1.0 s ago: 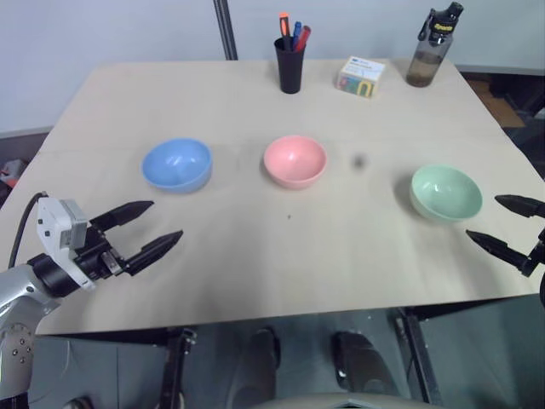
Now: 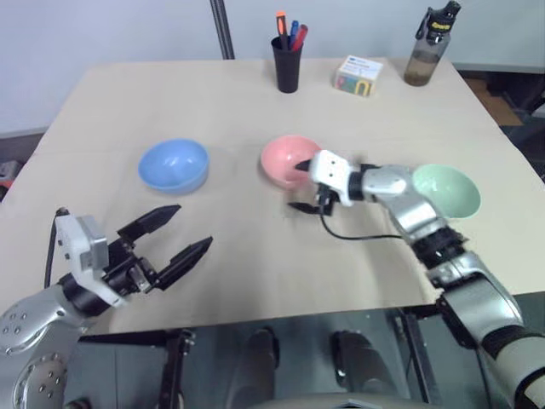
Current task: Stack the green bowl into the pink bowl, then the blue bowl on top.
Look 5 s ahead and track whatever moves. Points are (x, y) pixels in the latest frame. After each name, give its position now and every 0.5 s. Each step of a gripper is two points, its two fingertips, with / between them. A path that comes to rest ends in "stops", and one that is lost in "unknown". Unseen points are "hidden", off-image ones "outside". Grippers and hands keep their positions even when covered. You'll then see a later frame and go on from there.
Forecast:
pink bowl: (294, 161) (293, 180) (293, 204) stops
green bowl: (445, 193) (445, 193) (445, 193) (445, 193) (445, 193) (432, 170) (285, 185) (295, 203) stops
blue bowl: (176, 165) (176, 165) (176, 165) (176, 165) (176, 165) (176, 165) (176, 165) (176, 165) (169, 165) (206, 153) (289, 139)
left gripper: (181, 206)/(213, 238) (179, 205)/(212, 237) (181, 200)/(215, 233) (234, 202)/(248, 248) (259, 199)/(267, 246) (244, 199)/(259, 241) (218, 204)/(244, 235) (160, 176)/(202, 190) (178, 167)/(195, 175) (222, 166)/(230, 171) (288, 166)/(293, 174)
right gripper: (295, 166)/(287, 204) (290, 194)/(288, 219) (292, 224)/(295, 240) (355, 182)/(341, 216) (419, 184)/(401, 199) (409, 176)/(398, 184) (277, 199)/(267, 213) (295, 162)/(285, 214) (309, 152)/(293, 202) (335, 162)/(316, 209) (410, 209)/(387, 255)

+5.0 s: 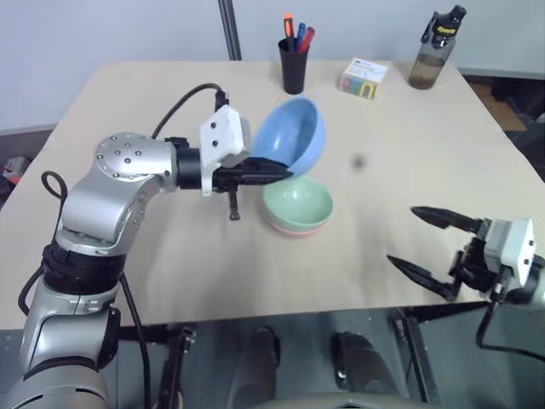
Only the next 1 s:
blue bowl: (289, 139) (301, 191) (302, 193)
left gripper: (288, 166)/(293, 174) (300, 162)/(302, 193) (218, 204)/(242, 237)
right gripper: (410, 209)/(387, 255) (425, 203)/(400, 251) (407, 193)/(392, 231)

